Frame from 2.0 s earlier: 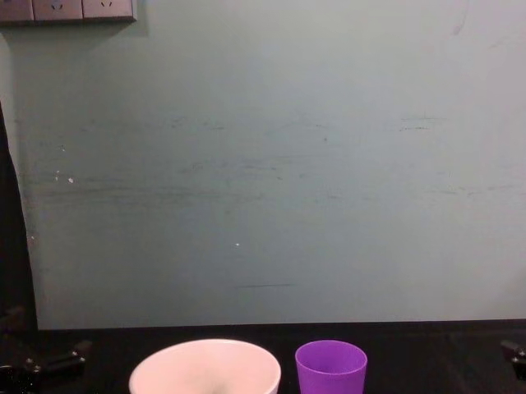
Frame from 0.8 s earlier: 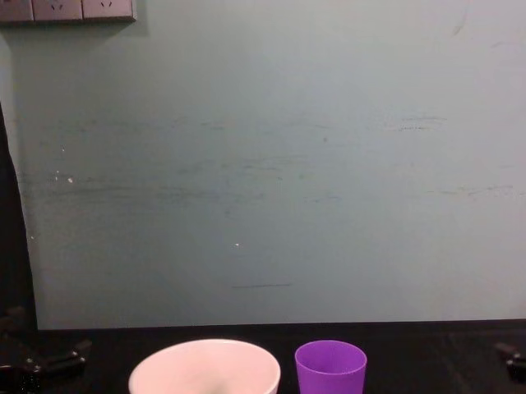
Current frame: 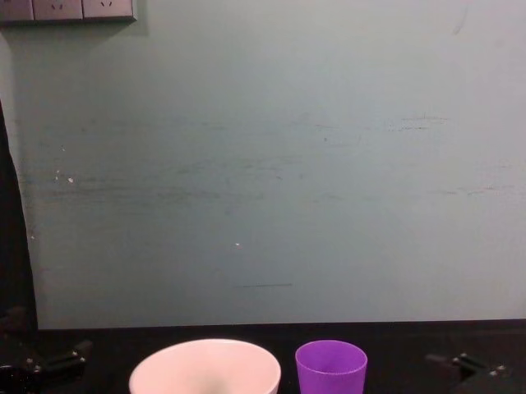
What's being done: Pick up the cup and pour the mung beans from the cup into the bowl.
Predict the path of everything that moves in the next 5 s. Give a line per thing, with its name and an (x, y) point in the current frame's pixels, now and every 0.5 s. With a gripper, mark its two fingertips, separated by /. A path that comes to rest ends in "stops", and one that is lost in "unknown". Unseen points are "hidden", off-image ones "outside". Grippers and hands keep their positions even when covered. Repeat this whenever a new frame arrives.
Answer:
purple plastic cup: (330, 389) (329, 389) (327, 388) (330, 372) (337, 346) (359, 325) (381, 305) stops
right gripper: (372, 392)/(430, 363) (340, 392)/(393, 368) (308, 392)/(357, 374) (300, 378)/(347, 358) (308, 352)/(354, 329) (329, 327)/(375, 308) (350, 302)/(396, 286) stops

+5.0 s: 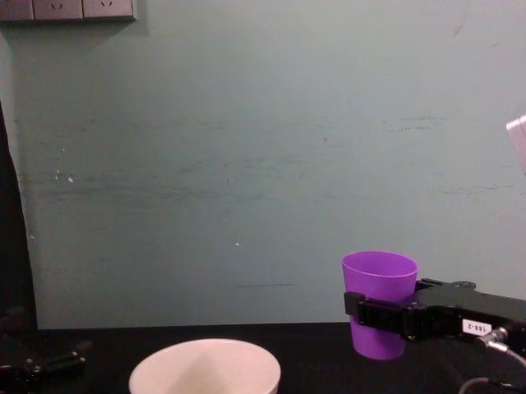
purple plastic cup: (380, 305) (380, 305) (380, 305) (380, 305) (380, 305) (380, 303) (356, 297) (311, 296) (274, 301) (256, 309) (251, 312)
right gripper: (348, 303)/(394, 287) (348, 303)/(394, 287) (348, 303)/(394, 287) (348, 303)/(394, 287) (348, 303)/(394, 287) (348, 302)/(394, 286) (326, 299)/(370, 278) (284, 313)/(324, 275) (253, 330)/(284, 278) (242, 341)/(261, 281) (240, 344)/(252, 281)

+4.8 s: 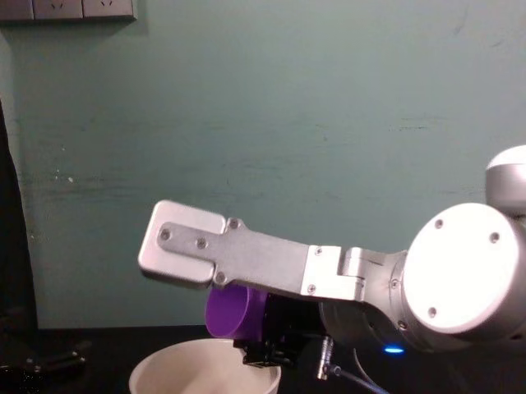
purple plastic cup: (251, 312) (250, 313) (249, 315) (249, 316) (249, 317) (247, 317) (245, 317) (242, 318) (240, 316) stops
right gripper: (239, 343)/(253, 282) (241, 345)/(250, 281) (243, 348)/(246, 280) (244, 349)/(242, 281) (245, 350)/(237, 282) (245, 351)/(234, 284) (246, 352)/(232, 285) (247, 353)/(229, 286) (246, 352)/(225, 286) (247, 351)/(222, 288) (249, 351)/(221, 290)

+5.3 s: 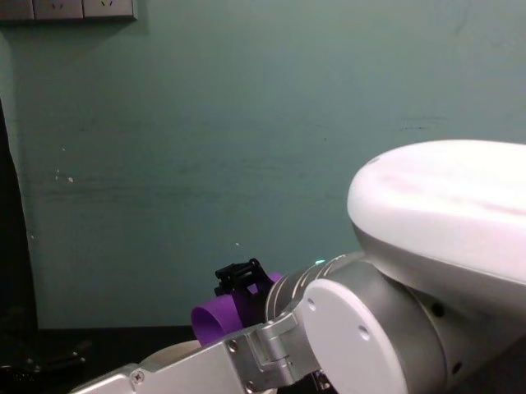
purple plastic cup: (238, 314) (239, 313) (240, 313) (257, 302) (285, 296) (316, 294) (340, 311) (346, 333) (341, 349) (344, 367) (349, 377)
right gripper: (250, 351)/(220, 291) (251, 351)/(221, 291) (251, 351)/(222, 291) (256, 337)/(248, 271) (276, 328)/(289, 265) (299, 324)/(326, 267) (316, 332)/(354, 287) (317, 341)/(361, 311) (311, 352)/(358, 330) (314, 370)/(363, 347) (314, 367)/(373, 340)

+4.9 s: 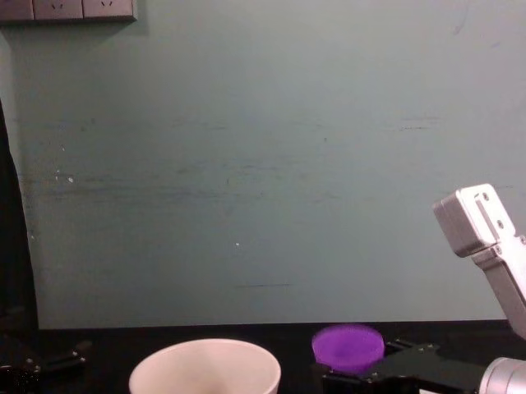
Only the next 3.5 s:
purple plastic cup: (348, 375) (352, 382) (353, 387) stops
right gripper: (314, 373)/(372, 346) (316, 340)/(376, 314) (330, 296)/(393, 273) (382, 263)/(451, 244) (417, 301)/(488, 284) (418, 310)/(489, 292) (420, 318)/(489, 300) (421, 325)/(490, 307)

